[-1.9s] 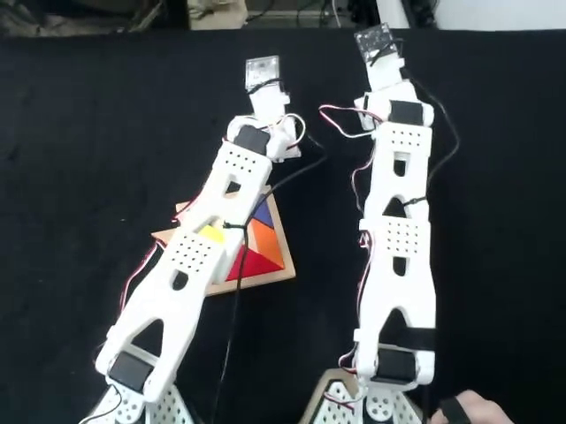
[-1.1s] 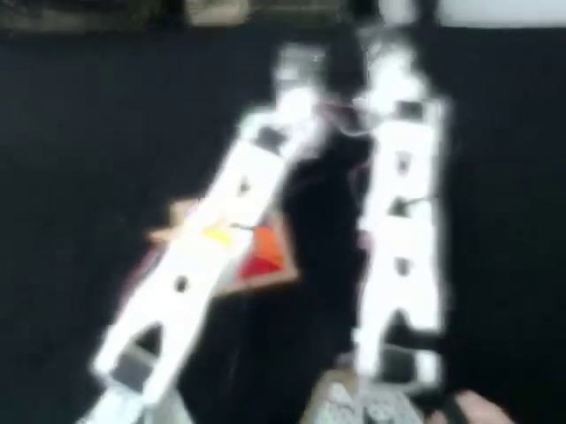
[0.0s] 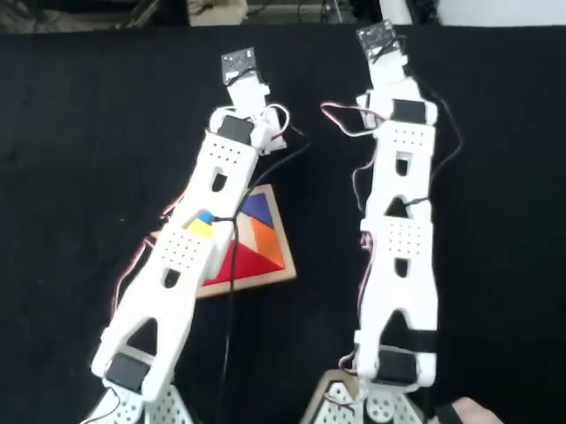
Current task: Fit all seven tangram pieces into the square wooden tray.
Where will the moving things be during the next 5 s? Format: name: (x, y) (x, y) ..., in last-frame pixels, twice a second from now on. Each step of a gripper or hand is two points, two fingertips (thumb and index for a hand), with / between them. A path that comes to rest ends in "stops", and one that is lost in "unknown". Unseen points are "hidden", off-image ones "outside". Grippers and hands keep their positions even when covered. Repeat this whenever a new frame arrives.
left gripper: (267, 134)/(253, 140) (302, 147)/(288, 143) (179, 49)/(157, 49) (181, 88)/(165, 87) (200, 106)/(186, 105) (181, 115)/(167, 115) (163, 124)/(149, 124) (159, 125)/(144, 128) (158, 125)/(144, 131) stops
right gripper: (377, 118)/(391, 114) (378, 118)/(392, 114) (376, 119)/(390, 115) (376, 119)/(390, 115) (371, 120)/(385, 116) (347, 126)/(360, 120) (323, 132)/(336, 124) (313, 125)/(326, 117) (306, 114)/(320, 108) (301, 107)/(315, 102) (301, 115)/(315, 111)
hand on the left: outside outside outside (142, 422)/(145, 406) (215, 422)/(203, 389) outside outside outside outside outside outside
hand on the right: (433, 422)/(430, 422) (430, 422)/(426, 420) (430, 422)/(427, 422) (428, 422)/(425, 420) (426, 422)/(422, 419) outside outside outside outside (277, 411)/(269, 379) (272, 422)/(259, 394)

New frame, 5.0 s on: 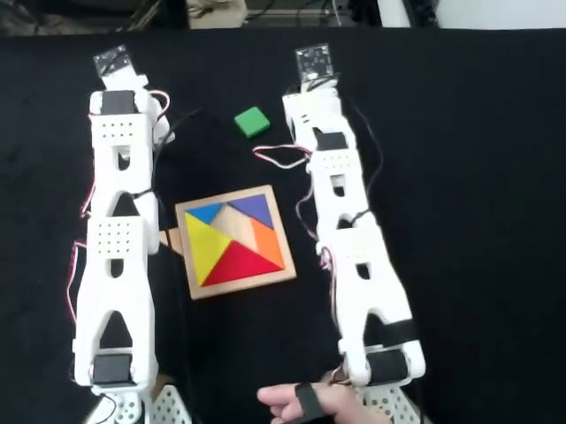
small natural wood triangle: (171, 239) hidden hidden hidden hidden (171, 239) (171, 239) (171, 239) (170, 236) (169, 228) (168, 220)
left gripper: (160, 126)/(146, 133) (205, 106)/(192, 113) (218, 94)/(205, 102) (215, 87)/(203, 95) (200, 104)/(187, 111) (188, 102)/(173, 108) (182, 158)/(167, 154) (176, 214)/(161, 199) (173, 244)/(157, 224) (173, 235)/(157, 217) (174, 226)/(156, 210)
right gripper: (301, 115)/(315, 111) (302, 115)/(316, 111) (300, 113)/(314, 110) (307, 110)/(321, 106) (306, 116)/(320, 111) (327, 113)/(341, 111) stops
hand on the left: outside outside (203, 419)/(219, 406) (175, 420)/(193, 390) outside outside outside outside outside outside outside
hand on the right: (272, 422)/(259, 394) (279, 419)/(268, 392) (278, 420)/(271, 395) (289, 413)/(287, 387) (302, 422)/(294, 405) (318, 422)/(317, 408) stops

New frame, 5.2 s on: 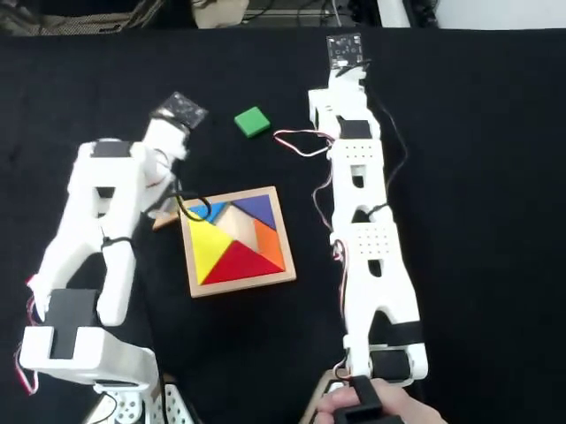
small natural wood triangle: (168, 217) hidden hidden (169, 215) hidden hidden hidden hidden (179, 205) (174, 210) (167, 204)
square wooden tangram tray: (237, 241) (238, 241) (240, 241) (240, 241) (241, 241) (242, 241) (243, 241) (243, 241) (245, 244) (249, 247) (249, 247)
left gripper: (174, 223)/(156, 208) (181, 227)/(160, 212) (184, 223)/(160, 210) (187, 220)/(160, 209) (188, 223)/(159, 211) (193, 212)/(161, 208) (197, 202)/(162, 206) (195, 195)/(164, 203) (191, 192)/(163, 205) (187, 194)/(159, 211) (181, 191)/(155, 207)

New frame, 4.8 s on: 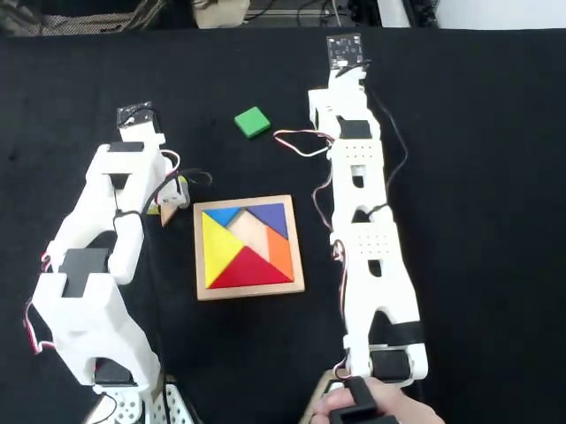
small natural wood triangle: (170, 208) (164, 197) hidden hidden (245, 260) (247, 262) (243, 262) (243, 262) (243, 262) (245, 260) (253, 250)
left gripper: (183, 194)/(157, 212) (177, 187)/(153, 199) (192, 212)/(173, 208) (215, 250)/(212, 230) (238, 271)/(248, 249) (232, 259)/(238, 235) (191, 193)/(172, 176) (147, 201)/(127, 204) (107, 213)/(85, 230) (78, 229)/(57, 247) (82, 226)/(61, 244)
right gripper: (325, 112)/(340, 110) (325, 112)/(340, 110) (350, 108)/(364, 107) (371, 90)/(386, 91) (378, 71)/(393, 72) (378, 75)/(393, 76) (378, 99)/(393, 101) (311, 129)/(325, 124) (253, 182)/(266, 173) (222, 253)/(231, 244) (240, 248)/(249, 239)
hand on the right: (313, 422)/(315, 407) (314, 422)/(316, 407) (372, 422)/(365, 408) (422, 422)/(410, 405) (428, 422)/(414, 395) (426, 422)/(412, 395) outside outside outside outside outside

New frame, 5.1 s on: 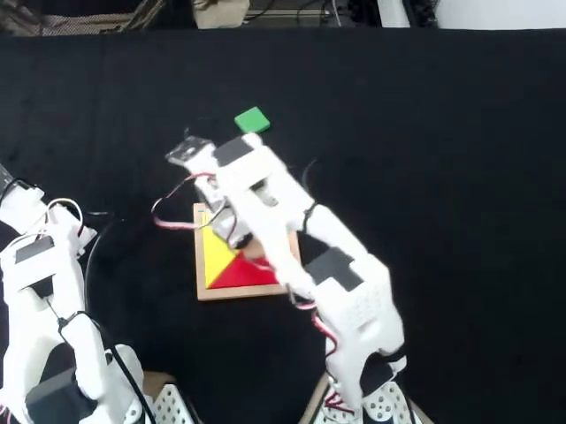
left gripper: (82, 225)/(62, 244) (89, 223)/(69, 241) (89, 223)/(69, 241) (89, 223)/(69, 241) (89, 223)/(69, 241) (90, 223)/(70, 241) (92, 223)/(72, 241) (93, 223)/(73, 241) (90, 224)/(70, 243) (98, 224)/(77, 241) (114, 223)/(92, 237)
right gripper: (243, 247)/(252, 238) (256, 231)/(264, 223) (246, 212)/(256, 204) (252, 228)/(262, 220) (252, 196)/(267, 184) (247, 150)/(268, 135) (239, 135)/(264, 118) (247, 135)/(268, 112) (249, 132)/(269, 108) stops

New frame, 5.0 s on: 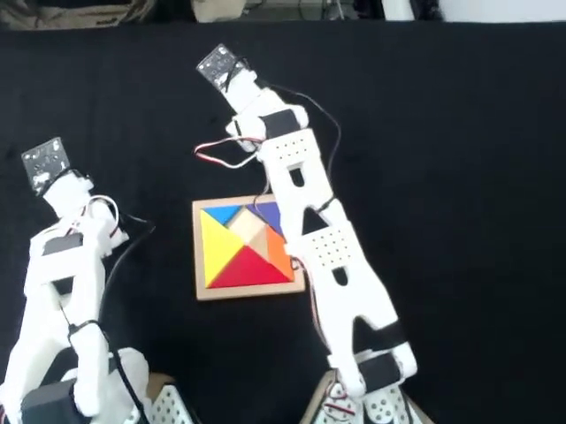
left gripper: (114, 223)/(92, 237) (147, 215)/(124, 225) (176, 203)/(154, 210) (188, 177)/(167, 181) (192, 165)/(172, 169) (206, 142)/(186, 144) (208, 110)/(188, 109) (218, 113)/(198, 109) (203, 117)/(183, 113) (165, 125)/(143, 124) (128, 134)/(102, 135)
right gripper: (248, 132)/(269, 107) (251, 134)/(269, 107) (256, 137)/(271, 108) (271, 137)/(283, 107) (289, 129)/(300, 98) (314, 132)/(324, 107) (347, 131)/(363, 110) (345, 133)/(361, 112) (345, 133)/(361, 112) (381, 139)/(404, 127) (416, 145)/(447, 143)

